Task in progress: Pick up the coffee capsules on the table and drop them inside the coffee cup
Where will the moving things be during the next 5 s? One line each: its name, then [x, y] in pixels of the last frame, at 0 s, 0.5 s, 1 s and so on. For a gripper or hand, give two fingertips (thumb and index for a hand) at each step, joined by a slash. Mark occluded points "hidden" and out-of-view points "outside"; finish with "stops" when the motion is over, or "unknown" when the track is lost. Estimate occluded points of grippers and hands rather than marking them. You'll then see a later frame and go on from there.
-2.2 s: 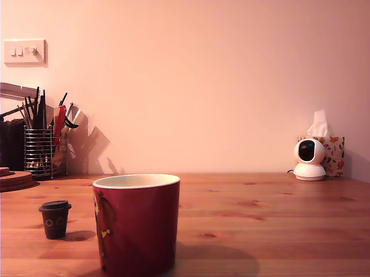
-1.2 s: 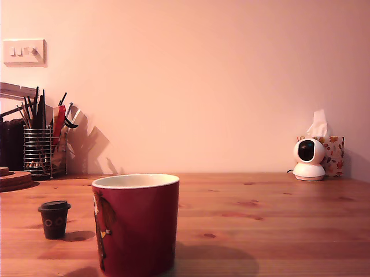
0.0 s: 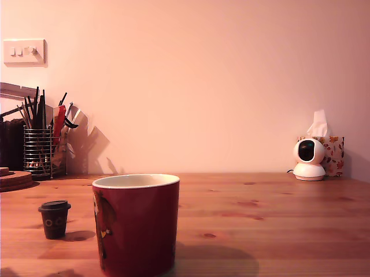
black coffee capsule: [55, 219] [55, 219] [55, 219] [55, 219] [55, 219] [55, 219] [55, 219] [55, 219] [55, 219] [56, 220] [53, 207]
black robot gripper: outside outside outside [16, 195]/[5, 196] [21, 203]/[9, 198] [33, 206]/[22, 200] [53, 221]/[41, 212] [68, 231]/[53, 219] [69, 232]/[56, 222] [67, 227]/[60, 221] [63, 215]/[59, 211]

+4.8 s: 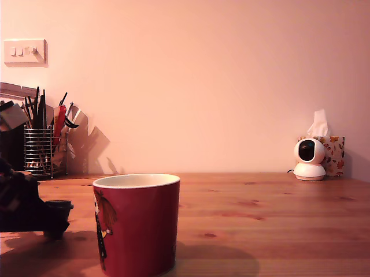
black coffee capsule: [57, 220] [47, 188] [30, 186] [72, 143] [116, 132] [133, 129] [132, 130] hidden hidden hidden hidden
blue coffee capsule: hidden hidden hidden hidden hidden hidden hidden hidden [49, 175] [69, 233] [60, 236]
black robot gripper: [67, 227]/[62, 222] [57, 197]/[53, 194] [42, 194]/[40, 190] [82, 152]/[79, 153] [127, 141]/[120, 144] [145, 138]/[137, 142] [145, 140]/[136, 144] [145, 142]/[135, 147] [128, 140]/[120, 144] [51, 154]/[44, 156] [45, 156]/[38, 160]
human hand: outside outside outside outside outside outside outside outside [47, 193]/[40, 162] [45, 80]/[17, 62] outside

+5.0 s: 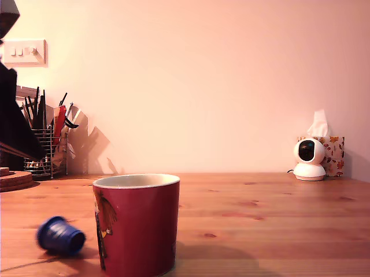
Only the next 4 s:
black robot gripper: [45, 156]/[38, 160] [39, 168]/[32, 171] [2, 196]/[9, 189] [2, 203]/[24, 177] [7, 227]/[31, 197] [24, 227]/[50, 201] [41, 228]/[68, 205] [52, 243]/[79, 222] [55, 256]/[82, 234]

